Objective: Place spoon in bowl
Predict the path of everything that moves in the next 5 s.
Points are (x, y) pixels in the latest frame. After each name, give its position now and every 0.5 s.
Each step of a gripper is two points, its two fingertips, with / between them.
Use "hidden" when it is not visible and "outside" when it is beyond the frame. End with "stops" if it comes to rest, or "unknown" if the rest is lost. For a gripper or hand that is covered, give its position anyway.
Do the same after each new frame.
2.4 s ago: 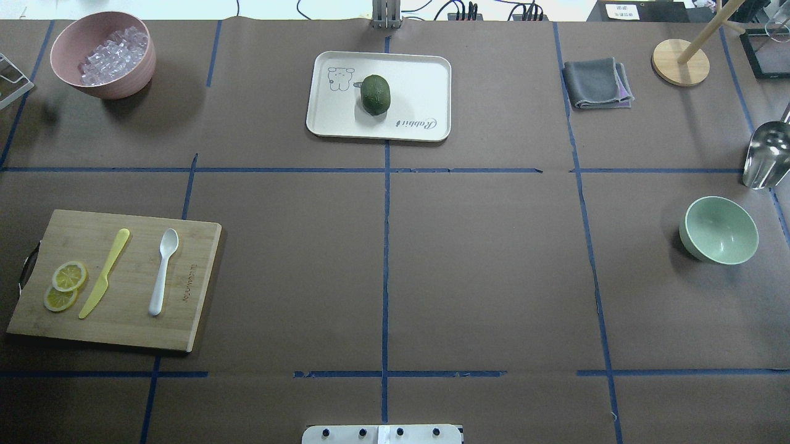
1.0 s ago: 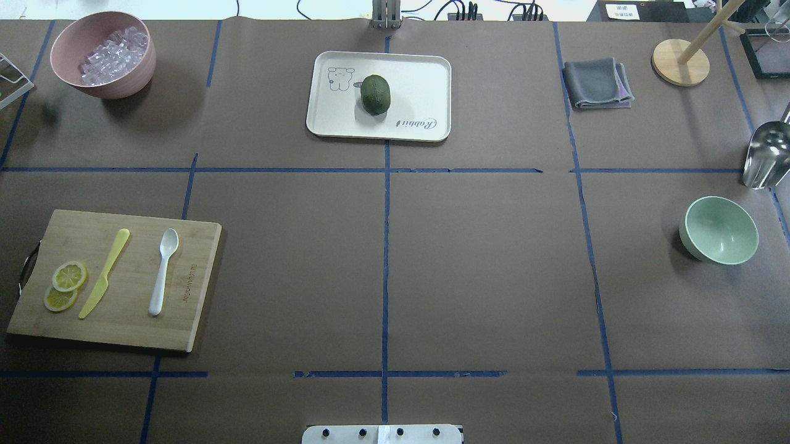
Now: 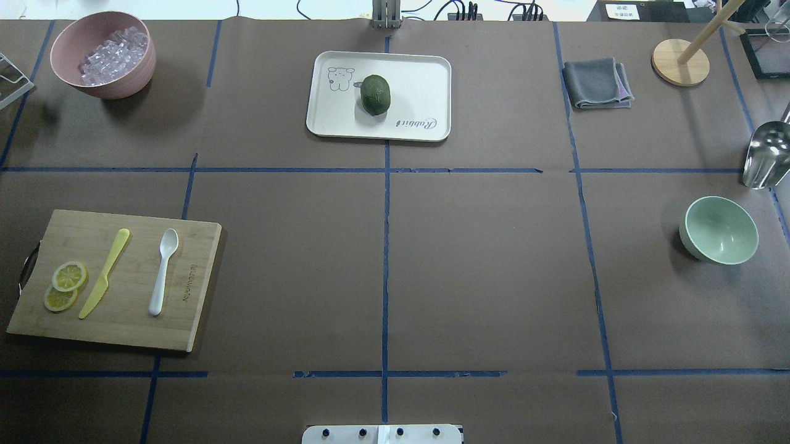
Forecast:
green bowl: (718, 231) (718, 231) (718, 231) (718, 231) (716, 229) (698, 221) (650, 199) (601, 177) (535, 173) (412, 228) (381, 238)
robot's right gripper: outside (783, 204)/outside (750, 231)/outside (737, 235)/(779, 233) (729, 230)/(758, 230) (737, 228)/(739, 228) (735, 209)/(737, 210) (701, 167)/(704, 168) (556, 185)/(558, 185) (439, 241)/(441, 242) (411, 244)/(413, 245)

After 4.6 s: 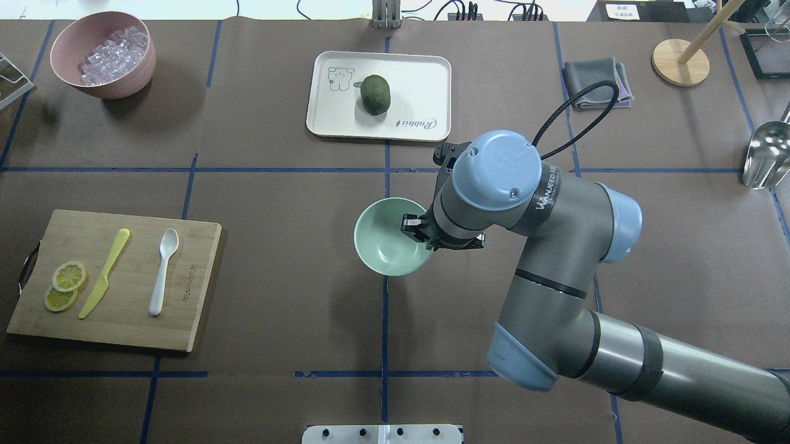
robot's left gripper: outside outside outside outside outside outside outside (63, 231)/(115, 231) (117, 257)/(165, 258) (135, 259)/(179, 260) (144, 262)/(183, 263)
robot's right gripper: (430, 243)/(433, 244) (411, 245)/(413, 245) (413, 246)/(415, 246) (407, 243)/(420, 245) (391, 234)/(437, 243) (400, 216)/(448, 228) (469, 164)/(520, 176) (590, 135)/(640, 138) (685, 138)/(733, 134) (712, 141)/(761, 135) (714, 139)/(763, 134)

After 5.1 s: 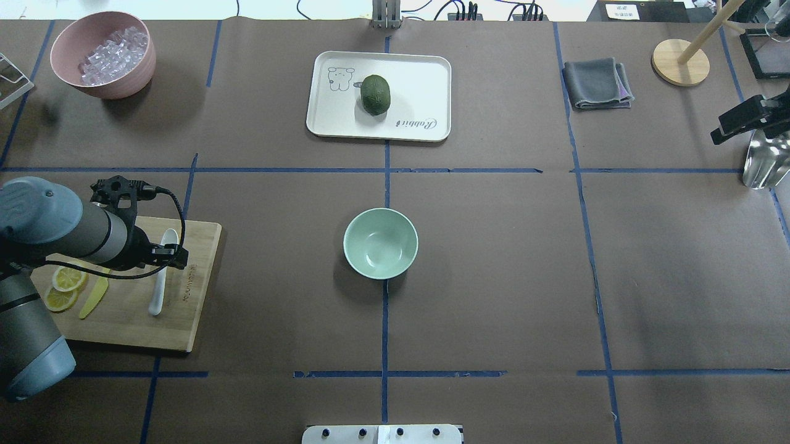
white plastic spoon: (163, 269) (163, 269) (166, 267) (177, 260) (187, 254) (255, 256) (333, 260) (384, 262) stops
robot's left gripper: (146, 262)/(182, 263) (151, 264)/(180, 265) (162, 265)/(169, 266) (161, 268)/(169, 268) (172, 255)/(180, 254) (269, 245)/(278, 244) (363, 256)/(371, 254) (380, 250)/(387, 249) (379, 250)/(386, 248) (365, 251)/(396, 246) (354, 249)/(403, 240)
robot's right gripper: (715, 139)/(764, 134) (717, 137)/(766, 132) (718, 137)/(767, 132) (719, 135)/(769, 131) (733, 140)/(783, 136) (781, 164)/outside outside stops

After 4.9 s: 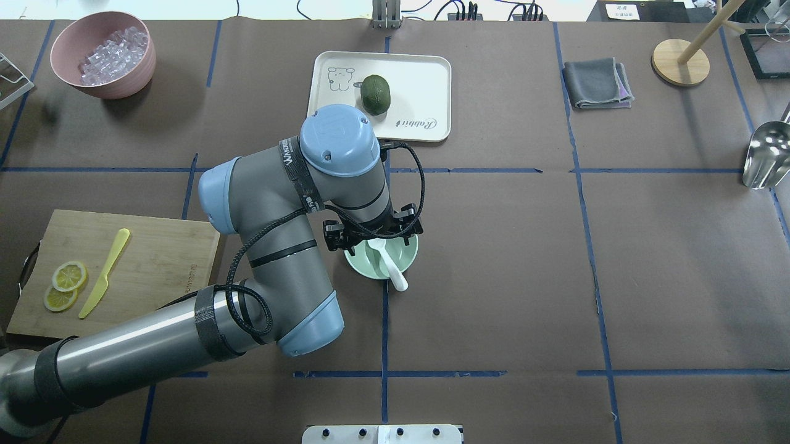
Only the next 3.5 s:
robot's left gripper: (355, 250)/(404, 241) (339, 232)/(388, 223) (218, 196)/(272, 194) (81, 178)/(135, 184) outside outside outside outside

